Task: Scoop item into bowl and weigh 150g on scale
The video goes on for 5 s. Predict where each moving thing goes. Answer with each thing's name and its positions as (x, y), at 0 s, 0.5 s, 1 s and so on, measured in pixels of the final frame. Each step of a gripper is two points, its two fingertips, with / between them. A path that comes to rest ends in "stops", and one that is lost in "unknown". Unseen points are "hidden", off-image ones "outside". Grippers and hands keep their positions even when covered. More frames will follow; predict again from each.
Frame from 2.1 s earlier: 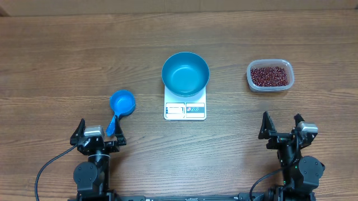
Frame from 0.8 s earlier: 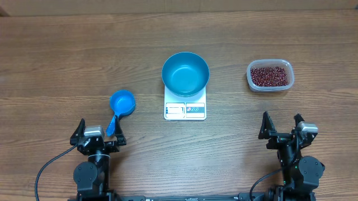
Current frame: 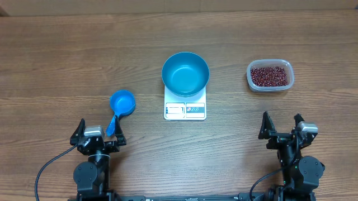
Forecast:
robot's left gripper: (85, 121)/(116, 117) (85, 121)/(116, 117) (85, 121)/(116, 117) (85, 121)/(116, 117) (85, 121)/(116, 117) (86, 121)/(116, 117) (89, 124)/(119, 121) (80, 123)/(113, 119) (77, 107)/(111, 104) (84, 106)/(115, 107) (90, 111)/(119, 112)

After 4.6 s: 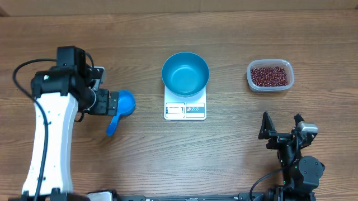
robot's left gripper: (86, 108)/(116, 109) (91, 111)/(120, 112) (93, 105)/(120, 106) (94, 103)/(121, 106) (97, 103)/(123, 105) (98, 99)/(123, 102) (101, 100)/(126, 103) (104, 102)/(127, 106) (106, 102)/(126, 105) (111, 103)/(121, 105) (113, 103)/(118, 104)

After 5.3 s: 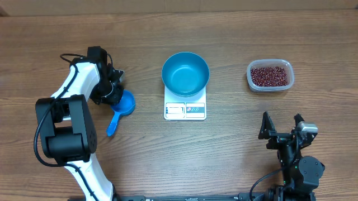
blue measuring scoop: (121, 108) (121, 107) (120, 105) (117, 92) (121, 68) (124, 56) (131, 55) (145, 65) (163, 73) (171, 75) (174, 75)
robot's left gripper: (115, 104)/(117, 104) (115, 104)/(116, 104) (115, 104)/(116, 104) (110, 87)/(110, 87) (114, 66)/(114, 66) (115, 63)/(116, 63) (125, 65)/(125, 65) (136, 77)/(136, 76) (151, 84)/(152, 84) (161, 86)/(161, 86) (160, 85)/(161, 85)
robot's right gripper: (267, 113)/(296, 115) (267, 113)/(296, 115) (267, 113)/(296, 115) (267, 113)/(296, 115) (267, 113)/(296, 115) (267, 113)/(296, 115) (267, 113)/(296, 115) (267, 113)/(296, 115) (267, 113)/(296, 115) (267, 113)/(296, 115) (255, 114)/(282, 109)

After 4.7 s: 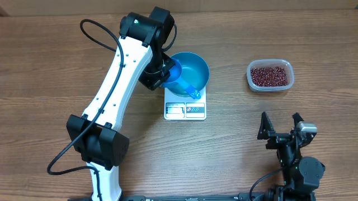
blue measuring scoop: (174, 75) (174, 75) (174, 75) (176, 73) (180, 69) (195, 73) (201, 76) (204, 77) stops
robot's left gripper: (160, 85)/(161, 85) (160, 85)/(161, 85) (160, 85)/(161, 85) (163, 83)/(163, 83) (167, 83)/(168, 83) (183, 87)/(184, 87) (192, 91)/(192, 90) (193, 90)/(193, 90) (195, 90)/(195, 89) (195, 90)/(195, 90) (187, 103)/(203, 77)
robot's right gripper: (265, 113)/(294, 113) (250, 118)/(273, 110) (255, 105)/(276, 90) (244, 82)/(247, 79) (229, 79)/(229, 88) (213, 81)/(217, 90) (216, 81)/(220, 88) (218, 83)/(219, 86) stops

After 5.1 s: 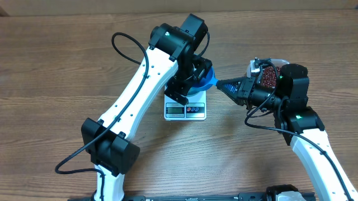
blue measuring scoop: (207, 78) (209, 78) (219, 84) (250, 82) (278, 73) (292, 67) (292, 67) (287, 68) (283, 70) (284, 71) (285, 73)
robot's left gripper: (187, 102)/(203, 77) (183, 94)/(204, 70) (177, 76)/(206, 57) (169, 67)/(202, 59) (167, 65)/(200, 59) stops
robot's right gripper: (218, 85)/(218, 85) (220, 84)/(220, 84) (225, 89)/(225, 89) (257, 86)/(257, 86) (282, 69)/(282, 69) (298, 62)/(298, 62) (294, 62)/(295, 62) (288, 62)/(288, 62) (279, 64)/(279, 64) (283, 67)/(283, 67) (282, 67)/(282, 67)

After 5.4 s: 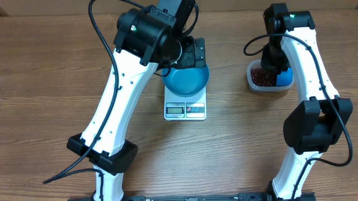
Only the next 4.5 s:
blue measuring scoop: (283, 74) (282, 74) (280, 75) (279, 75) (277, 76) (277, 76) (277, 76) (275, 76) (273, 75) (271, 75)
robot's right gripper: (280, 70)/(280, 70) (280, 70)/(280, 70) (277, 72)/(277, 72) (273, 74)/(273, 74) (270, 76)/(270, 76) (272, 77)/(272, 77) (271, 77)/(271, 77) (269, 78)/(269, 78) stops

